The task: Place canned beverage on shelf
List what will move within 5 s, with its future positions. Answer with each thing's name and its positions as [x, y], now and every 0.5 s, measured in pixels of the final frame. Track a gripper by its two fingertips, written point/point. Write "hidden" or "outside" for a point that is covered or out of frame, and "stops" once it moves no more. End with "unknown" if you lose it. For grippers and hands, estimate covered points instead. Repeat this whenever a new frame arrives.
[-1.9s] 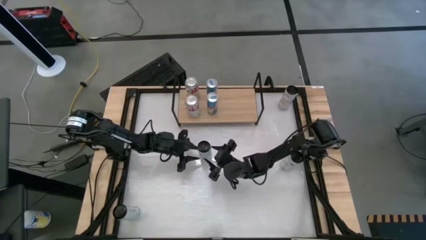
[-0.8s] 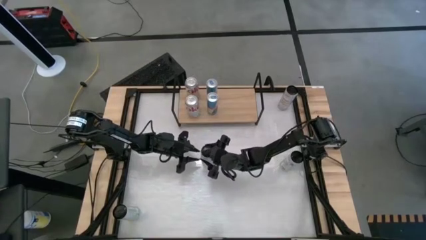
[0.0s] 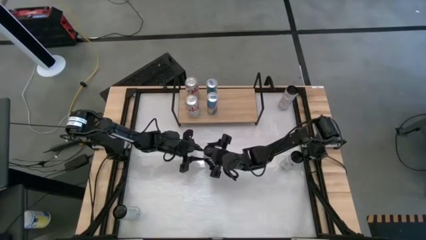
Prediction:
white can with black lid: [210, 155] [212, 154] [214, 153] [215, 154] [215, 155] [214, 153] [215, 154] [215, 154] [216, 149] [226, 125] [232, 100]
robot's left gripper: [204, 152]/[203, 159] [203, 150]/[202, 157] [200, 147]/[200, 154] [203, 147]/[203, 155] [203, 149]/[203, 156] [203, 149]/[202, 157] [203, 149]/[202, 156] [203, 149]/[202, 157] [202, 149]/[202, 157] [201, 149]/[200, 157] [202, 139]/[201, 147]
robot's right gripper: [202, 157]/[207, 143] [208, 153]/[213, 141] [208, 153]/[214, 139] [207, 154]/[213, 138] [211, 158]/[216, 142] [212, 154]/[219, 139] [212, 155]/[218, 140] [210, 157]/[216, 142] [210, 154]/[215, 143] [223, 131]/[228, 119] [229, 98]/[232, 88]

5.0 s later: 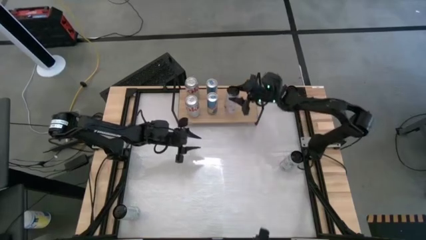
white can with black lid: [232, 100] [229, 90] [227, 87] stops
white can with black lid: [291, 161] [291, 161] [291, 161] [291, 161] [291, 161] [291, 161] [291, 161] [291, 161] [291, 161] [284, 158] [276, 154]
robot's left gripper: [202, 139]/[201, 147] [194, 142]/[193, 150] [187, 145]/[185, 153] [187, 145]/[185, 153] [187, 145]/[185, 153] [187, 145]/[185, 154] [187, 145]/[185, 153] [187, 145]/[185, 153] [187, 144]/[186, 153] [187, 141]/[186, 150] [188, 141]/[186, 149]
robot's right gripper: [229, 98]/[232, 88] [226, 87]/[229, 78] [224, 85]/[227, 76] [226, 87]/[229, 77] [231, 84]/[235, 72] [242, 132]/[244, 119] [277, 153]/[289, 144] [288, 155]/[302, 147] [289, 159]/[302, 151] [290, 163]/[303, 154] [289, 161]/[299, 154]

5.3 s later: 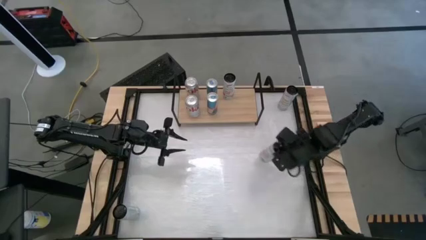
white can with black lid: [272, 152] [250, 132] [231, 114] [229, 105] stops
robot's right gripper: [275, 153]/[283, 145] [243, 134]/[243, 122] [236, 116]/[234, 105] [233, 105]/[230, 95] [234, 106]/[230, 96] [234, 106]/[230, 96] [233, 106]/[229, 94] [237, 102]/[234, 89] [244, 102]/[244, 89] [276, 79]/[288, 73] [283, 78]/[296, 77]

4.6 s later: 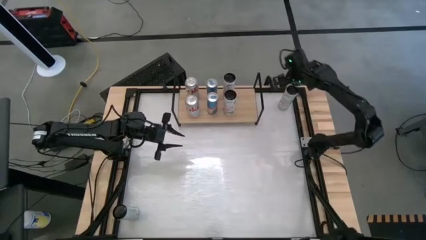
robot's right gripper: [280, 80]/[293, 76] [282, 81]/[296, 80] [289, 89]/[303, 92] [288, 87]/[301, 90] [287, 86]/[300, 89] [283, 85]/[296, 87] [283, 86]/[296, 88] [286, 87]/[298, 90] [282, 86]/[297, 90] [281, 89]/[296, 92] [285, 88]/[296, 90]

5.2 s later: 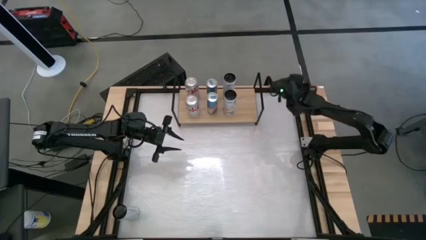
white can with black lid: [286, 91] [274, 61] [251, 70] [248, 78] [247, 84] stops
robot's left gripper: [184, 141]/[182, 149] [184, 140]/[182, 149] [184, 140]/[182, 149] [184, 140]/[182, 148] [184, 140]/[182, 149] [184, 140]/[182, 148] [184, 140]/[182, 148] [184, 139]/[182, 147] [164, 169]/[161, 177] [140, 200]/[138, 210] [141, 202]/[140, 215]
robot's right gripper: [287, 79]/[299, 81] [270, 52]/[284, 50] [246, 64]/[256, 58] [240, 76]/[250, 70] [245, 80]/[254, 75] [244, 79]/[253, 74] [242, 81]/[255, 74] [246, 72]/[260, 65] [232, 104]/[240, 90] [231, 131]/[237, 114] [229, 140]/[235, 123]

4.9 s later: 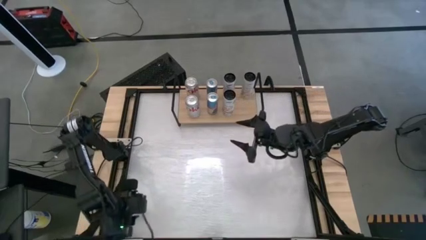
white can with black lid: hidden hidden hidden hidden [126, 213] [126, 213] [143, 201] [189, 163] [204, 144] [206, 145] [208, 147]
robot's left gripper: [140, 205]/[139, 217] [142, 196]/[140, 215] [129, 195]/[127, 215] [126, 203]/[125, 222] [125, 203]/[124, 222] [125, 206]/[125, 222] [139, 199]/[138, 212] [187, 152]/[185, 163] [206, 138]/[203, 148] [212, 140]/[207, 153] [201, 134]/[197, 148]
robot's right gripper: [231, 139]/[237, 121] [226, 144]/[232, 126] [227, 143]/[233, 126] [227, 143]/[233, 126] [226, 142]/[233, 125] [226, 142]/[233, 125] [230, 148]/[236, 130] [235, 138]/[238, 121] [242, 140]/[245, 124] [240, 144]/[244, 128] [232, 146]/[235, 129]

